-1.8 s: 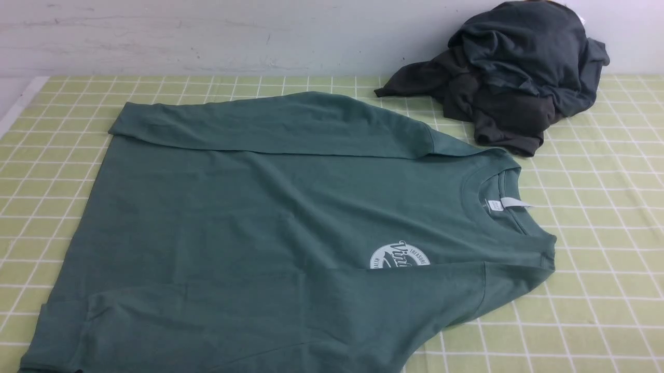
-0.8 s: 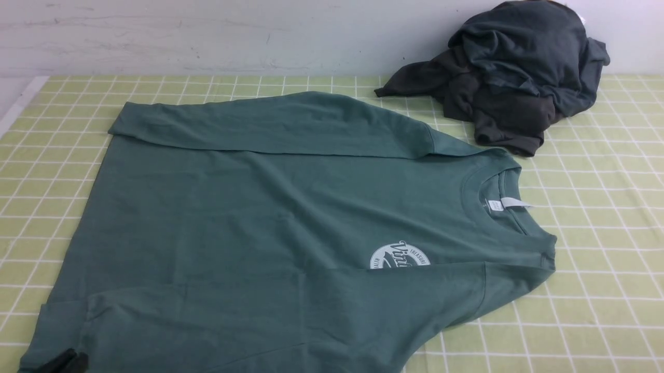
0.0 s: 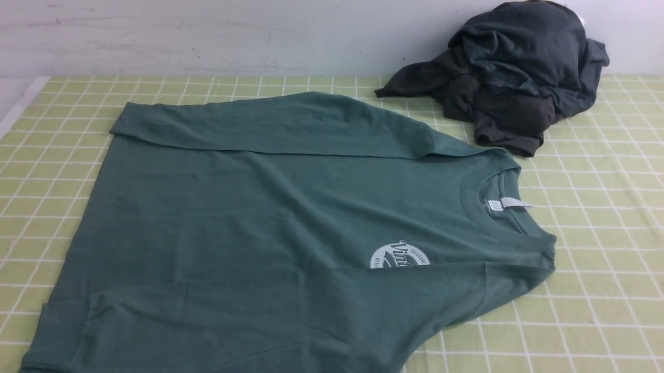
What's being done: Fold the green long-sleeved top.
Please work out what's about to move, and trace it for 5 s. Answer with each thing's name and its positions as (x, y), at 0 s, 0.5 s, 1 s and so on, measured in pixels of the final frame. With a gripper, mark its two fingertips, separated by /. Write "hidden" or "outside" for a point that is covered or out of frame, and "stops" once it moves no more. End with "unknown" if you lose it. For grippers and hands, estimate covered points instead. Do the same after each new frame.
robot's left gripper: outside (118, 267)/(123, 268) (35, 323)/(72, 315) (43, 323)/(67, 317) (68, 248)/(69, 248) (80, 117)/(81, 117) (117, 138)/(137, 136) (113, 115)/(139, 111) (117, 124)/(119, 123) (123, 131)/(127, 131) (107, 137)/(129, 131)
robot's right gripper: outside (606, 319)/(606, 319) (521, 347)/(521, 347) (515, 347)/(515, 347) (514, 347)/(514, 347) (514, 344)/(514, 344) (514, 340)/(514, 339) (515, 319)/(515, 318) (517, 315)/(518, 315) stops

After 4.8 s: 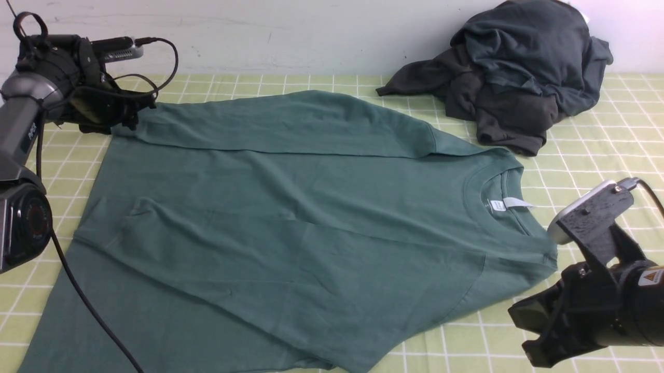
robot's left gripper: (111, 130)/(133, 126) (115, 130)/(121, 129) (112, 118)/(112, 118) (122, 115)/(122, 115) (95, 250)/(97, 250) (86, 238)/(117, 238) (96, 250)/(126, 249) (95, 254)/(125, 253) (106, 237)/(116, 237) (105, 228)/(115, 228) (109, 252)/(122, 252)
robot's right gripper: (518, 315)/(519, 315) (523, 316)/(523, 315) (523, 316)/(523, 315) (525, 318)/(525, 318) (529, 310)/(529, 310) (526, 316)/(526, 316) (460, 215)/(469, 212) (431, 162)/(453, 160) (444, 154)/(444, 154) (457, 144)/(460, 143) (457, 128)/(468, 124)

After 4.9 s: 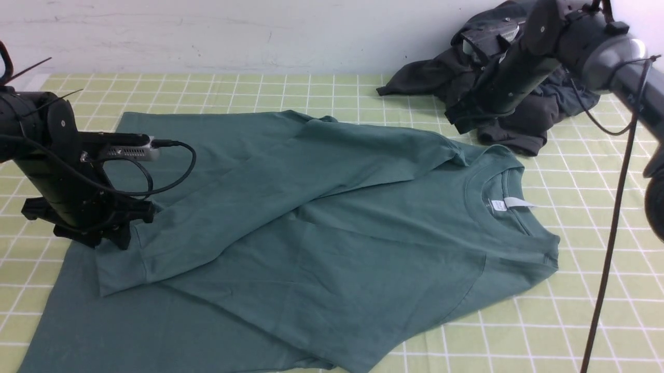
green long-sleeved top: (282, 241) (282, 241) (282, 241) (282, 241) (282, 241) (284, 239) (287, 237) (287, 238) (288, 238) (295, 240) (311, 243)
robot's left gripper: (103, 243)/(126, 243) (95, 237)/(97, 237) (48, 196)/(85, 198) (49, 338)/(71, 367) (43, 360)/outside (54, 355)/(54, 356) (41, 326)/(41, 326) (59, 320)/(60, 320) (65, 323)/(65, 323) (68, 324)/(69, 324) (34, 335)/(34, 335)
robot's right gripper: (458, 130)/(469, 126) (484, 34)/(497, 30) outside outside outside/(442, 369) outside/(442, 369) (464, 301)/(465, 296) (489, 325)/(488, 299) (482, 306)/(482, 282) (480, 307)/(480, 288) (551, 315)/(551, 313)

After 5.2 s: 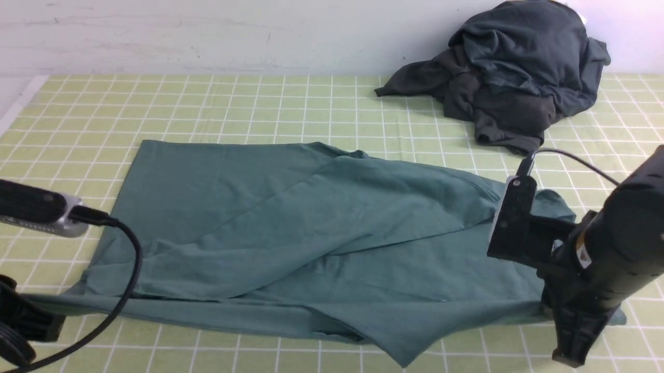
green long-sleeved top: (316, 245) (316, 227) (331, 210) (334, 205) (334, 205) (334, 205) (330, 201) (328, 201) (327, 201) (363, 197) (391, 193)
robot's left gripper: (6, 313)/(6, 313) (74, 163)/(74, 163) (136, 127)/(137, 127) (147, 128)/(167, 133) (104, 72)/(111, 74) (101, 112)/(102, 112) (3, 188)/(3, 188) (15, 319)/(15, 319) (29, 313)/(29, 313) (29, 313)/(29, 313) (31, 304)/(31, 304)
robot's right gripper: (556, 310)/(557, 309) (507, 197)/(508, 196) (507, 179)/(508, 178) (492, 164)/(502, 158) (427, 165)/(430, 163) (391, 166)/(391, 166) (453, 144)/(457, 143) (554, 207)/(572, 205) (545, 244)/(577, 246) (568, 211)/(571, 211) (583, 86)/(586, 85)

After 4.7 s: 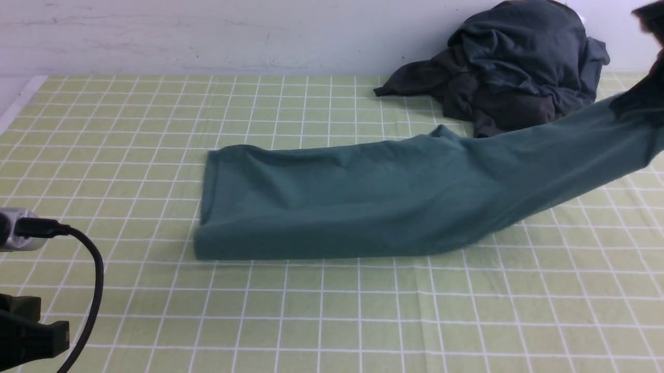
green long-sleeved top: (415, 191) (370, 196) (358, 199) (354, 201) stops
robot's left gripper: (29, 310)/(30, 310) (31, 304)/(31, 304) (32, 300)/(32, 300) (32, 297)/(33, 297) outside outside outside outside outside outside outside
robot's right gripper: (657, 120)/(660, 119) (394, 118)/(396, 118) (257, 176)/(269, 174) (257, 196)/(269, 192) (264, 131)/(264, 131) outside outside outside (638, 355)/(638, 354) outside outside

